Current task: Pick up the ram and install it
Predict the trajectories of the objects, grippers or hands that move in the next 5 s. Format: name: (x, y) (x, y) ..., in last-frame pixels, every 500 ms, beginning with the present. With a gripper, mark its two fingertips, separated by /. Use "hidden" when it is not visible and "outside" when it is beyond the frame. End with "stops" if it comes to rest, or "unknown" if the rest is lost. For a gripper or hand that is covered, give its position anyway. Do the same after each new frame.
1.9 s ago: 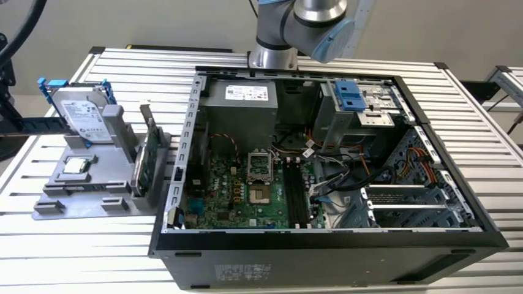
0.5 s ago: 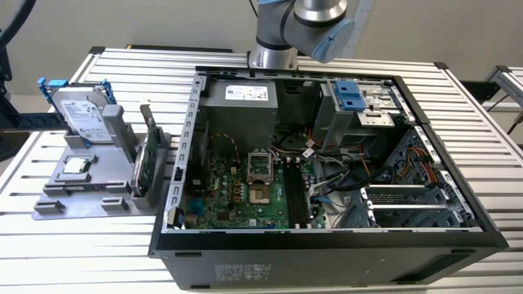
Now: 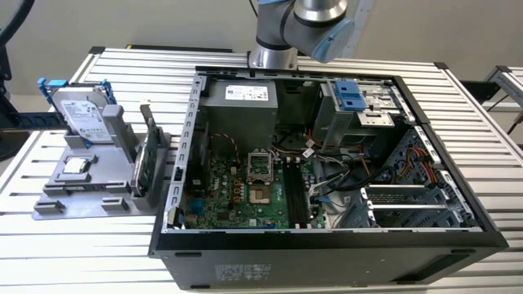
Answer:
RAM stick: (2, 121) (3, 121) (3, 121) (6, 121) (9, 121) (12, 122) (15, 122) (17, 122) (19, 122) stops
gripper: (14, 126)/(14, 126) (14, 126)/(14, 126) (15, 126)/(15, 126) (16, 126)/(16, 126) (19, 126)/(19, 126) (21, 126)/(21, 126) (23, 126)/(23, 126) (25, 127)/(25, 127) (27, 126)/(27, 126) (30, 127)/(30, 127) (32, 127)/(32, 127)

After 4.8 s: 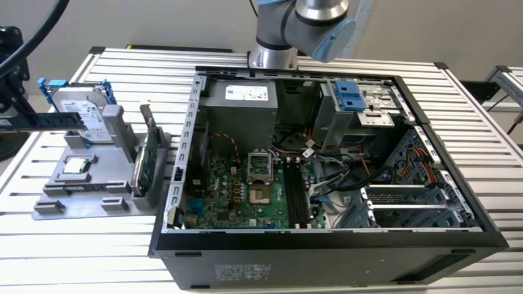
RAM stick: (22, 122) (25, 122) (28, 122) (30, 123) (33, 123) (36, 123) (39, 123) (42, 123) (46, 123) (49, 123) (51, 123)
gripper: (31, 127)/(31, 127) (33, 127)/(33, 127) (35, 127)/(35, 127) (37, 127)/(37, 127) (41, 127)/(41, 127) (44, 127)/(44, 127) (47, 127)/(47, 127) (50, 127)/(50, 127) (54, 127)/(54, 127) (57, 127)/(57, 127) (60, 127)/(60, 127)

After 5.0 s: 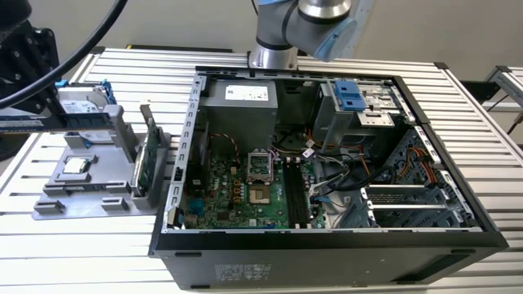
RAM stick: (51, 123) (54, 122) (58, 121) (61, 119) (66, 116) (70, 113) (75, 111) (79, 108) (84, 106) (89, 104) (94, 102)
gripper: (60, 127)/(60, 127) (64, 127)/(64, 127) (68, 125)/(68, 125) (72, 123)/(72, 123) (75, 120)/(75, 120) (79, 117)/(79, 117) (83, 114)/(83, 114) (88, 111)/(88, 111) (92, 109)/(92, 109) (97, 107)/(97, 107) (102, 105)/(102, 105)

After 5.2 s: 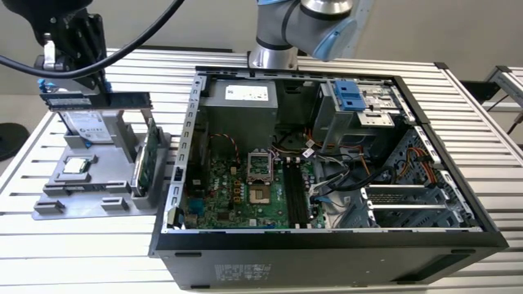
RAM stick: (96, 101) (102, 100) (106, 98) (111, 97) (115, 96) (119, 95) (124, 94) (128, 93) (132, 92) (136, 91) (140, 91)
gripper: (104, 105)/(104, 105) (109, 103)/(109, 103) (114, 102)/(114, 102) (118, 101)/(118, 101) (123, 99)/(123, 99) (127, 98)/(127, 98) (131, 98)/(131, 98) (135, 97)/(135, 97) (139, 96)/(139, 96) (143, 95)/(143, 95) (147, 94)/(147, 94)

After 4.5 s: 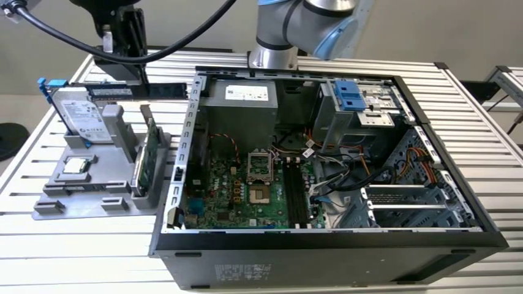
RAM stick: (136, 91) (140, 91) (144, 90) (148, 89) (152, 89) (155, 88) (158, 87) (162, 86) (166, 86) (169, 86) (172, 85)
gripper: (143, 95)/(143, 95) (147, 94)/(147, 94) (151, 93)/(151, 93) (155, 93)/(155, 93) (158, 92)/(158, 92) (162, 91)/(162, 91) (165, 91)/(165, 91) (168, 90)/(168, 90) (172, 89)/(172, 89) (175, 88)/(175, 88) (178, 88)/(178, 88)

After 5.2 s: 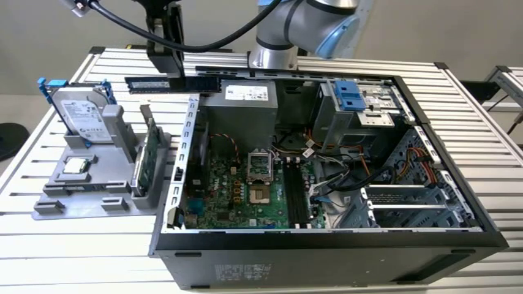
RAM stick: (173, 85) (176, 84) (179, 84) (183, 83) (186, 83) (189, 82) (193, 82) (196, 81) (199, 81) (205, 81) (211, 81)
gripper: (179, 88)/(179, 88) (183, 87)/(183, 87) (186, 87)/(186, 87) (189, 86)/(189, 86) (191, 86)/(191, 86) (194, 85)/(194, 85) (197, 84)/(197, 84) (200, 84)/(200, 84) (204, 83)/(204, 83) (209, 84)/(209, 84) (215, 84)/(215, 84)

